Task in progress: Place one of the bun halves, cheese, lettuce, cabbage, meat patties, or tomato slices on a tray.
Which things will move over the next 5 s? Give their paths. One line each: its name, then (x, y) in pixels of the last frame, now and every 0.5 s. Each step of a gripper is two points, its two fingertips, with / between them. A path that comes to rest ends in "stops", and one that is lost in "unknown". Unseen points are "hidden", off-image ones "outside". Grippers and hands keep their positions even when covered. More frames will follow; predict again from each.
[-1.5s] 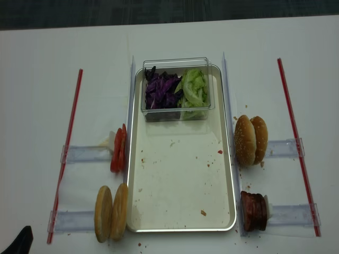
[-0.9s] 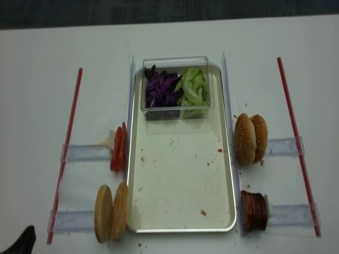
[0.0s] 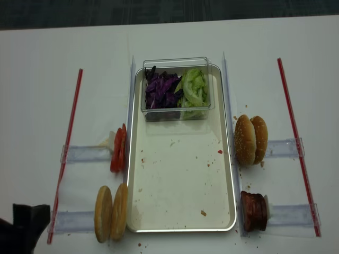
plain bun half: (119, 212) (119, 212) (119, 212) (119, 212) (119, 212) (119, 212) (119, 212) (118, 212) (114, 213) (112, 214) (111, 214)
robot's left gripper: outside/(23, 209) (5, 187)/(46, 187) (21, 189)/(58, 189) (46, 196)/(81, 197) (93, 207)/(129, 211) (105, 209)/(137, 212) (109, 213)/(138, 216) (112, 210)/(140, 214) (107, 209)/(127, 212) (110, 210)/(117, 211) (109, 210)/(114, 211)

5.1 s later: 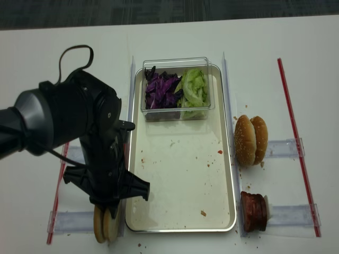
plain bun half: (111, 214) (117, 205) (124, 195) (130, 184) (144, 177) (170, 164) (175, 164) (179, 164) (180, 164) (180, 164) (182, 165)
robot's left gripper: (109, 210)/(114, 211) (108, 211)/(112, 212) (124, 188)/(128, 189) (130, 183)/(134, 183) (148, 178)/(152, 178) (182, 168)/(185, 167) (189, 165)/(192, 165) (194, 167)/(197, 166) (194, 167)/(197, 167) (193, 167)/(197, 167) (188, 167)/(197, 165)

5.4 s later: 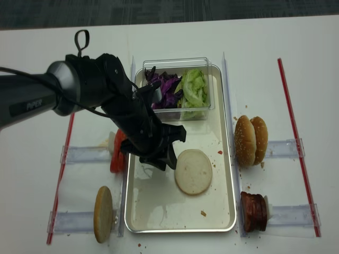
robot's left gripper: (182, 169)/(193, 167) (174, 161)/(191, 160) (151, 134)/(168, 135) (146, 126)/(167, 128) (133, 118)/(153, 120) (96, 101)/(116, 100) (73, 96)/(93, 95) (61, 102)/(82, 101) (38, 134)/(61, 134) (17, 171)/(42, 172) (7, 199)/(32, 200)

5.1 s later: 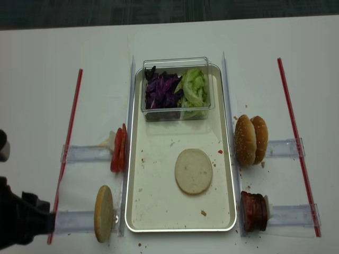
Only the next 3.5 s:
robot's left gripper: (7, 204)/(30, 205) outside/(17, 217) outside/(2, 231) stops

